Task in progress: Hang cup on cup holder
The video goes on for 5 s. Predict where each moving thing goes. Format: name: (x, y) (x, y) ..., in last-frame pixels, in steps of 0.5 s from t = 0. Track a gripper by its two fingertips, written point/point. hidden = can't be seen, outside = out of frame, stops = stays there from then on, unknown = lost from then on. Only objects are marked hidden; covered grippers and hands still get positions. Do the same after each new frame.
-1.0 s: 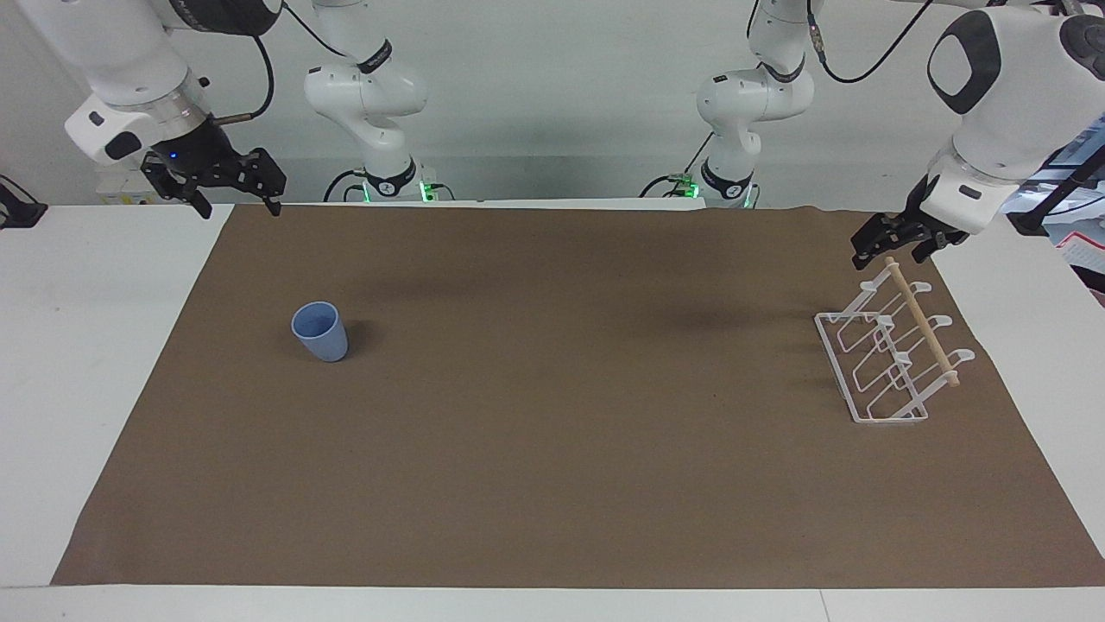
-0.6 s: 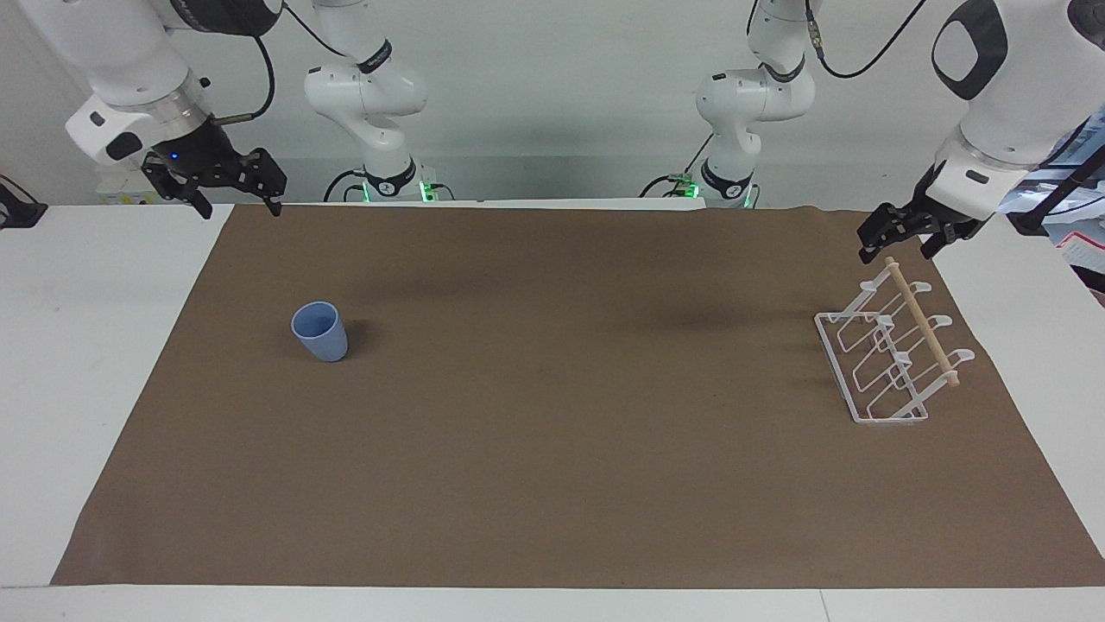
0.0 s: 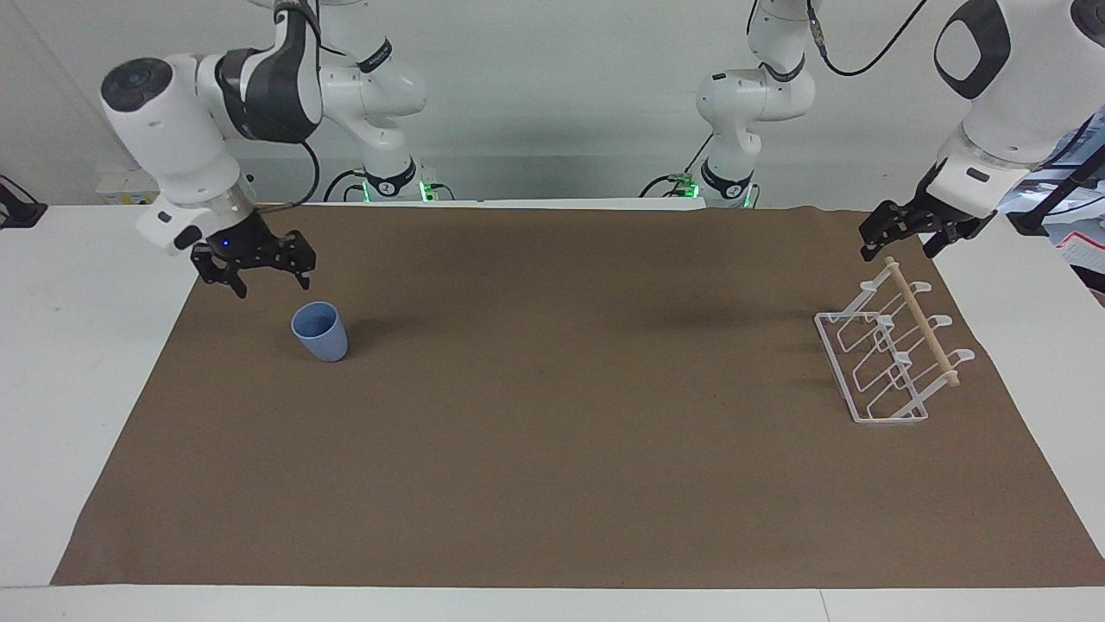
blue plastic cup: (319, 330) (319, 330) (320, 330) (328, 328) (444, 309) (610, 274) (657, 255) (659, 256) (660, 253) (661, 251) (677, 257)
robot's left gripper: (870, 255)/(928, 251) (869, 254)/(927, 251) (868, 255)/(926, 251) (869, 261)/(919, 247) (809, 279)/(817, 239) (714, 289)/(703, 240) (681, 294)/(672, 245) (656, 286)/(651, 238) (656, 282)/(651, 235) (660, 283)/(657, 239) (675, 287)/(673, 249)
robot's right gripper: (246, 292)/(304, 285) (268, 328)/(317, 316) (288, 342)/(324, 331) (309, 338)/(311, 337) (436, 322)/(437, 321) (598, 282)/(600, 281) (641, 265)/(642, 264) (646, 268)/(647, 267) (649, 265)/(650, 264) (649, 264)/(657, 260) (639, 272)/(658, 262)

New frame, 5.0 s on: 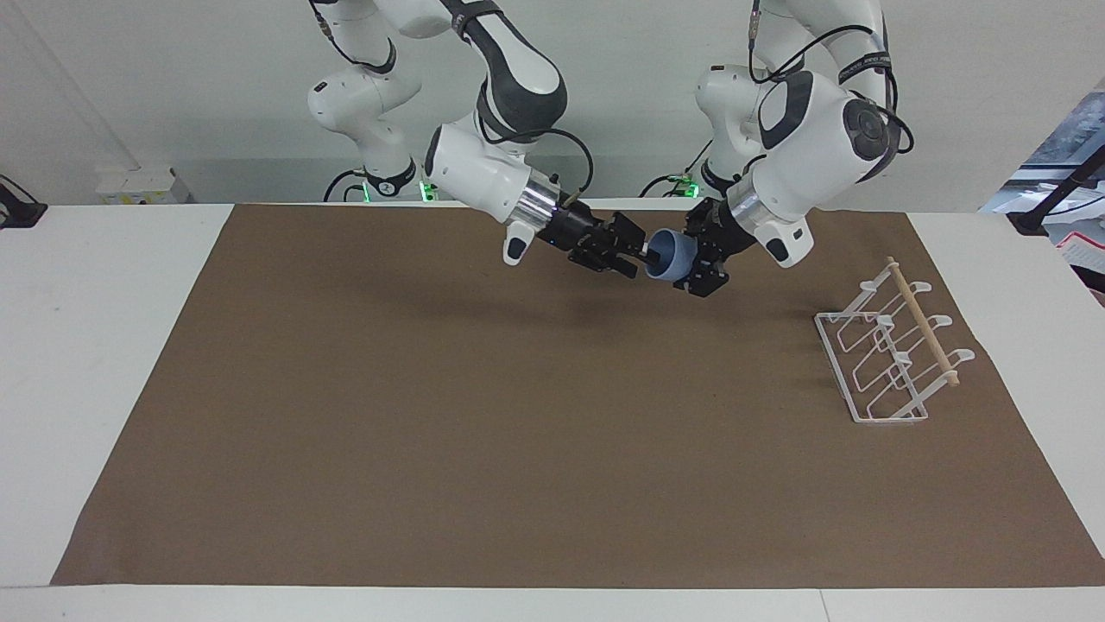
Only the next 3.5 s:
blue plastic cup: (679, 257) (811, 277) (902, 296) (911, 331) (907, 352) (885, 370) stops
robot's left gripper: (680, 288)/(678, 251) (807, 302)/(804, 264) (916, 326)/(907, 284) (933, 356)/(919, 314) (938, 377)/(921, 328) (955, 355)/(928, 305) (996, 334)/(977, 279) (936, 304)/(952, 252)
robot's right gripper: (636, 274)/(657, 263) (471, 327)/(513, 308) (284, 283)/(337, 276) (215, 207)/(278, 209) (224, 222)/(286, 223) (211, 210)/(275, 212) stops

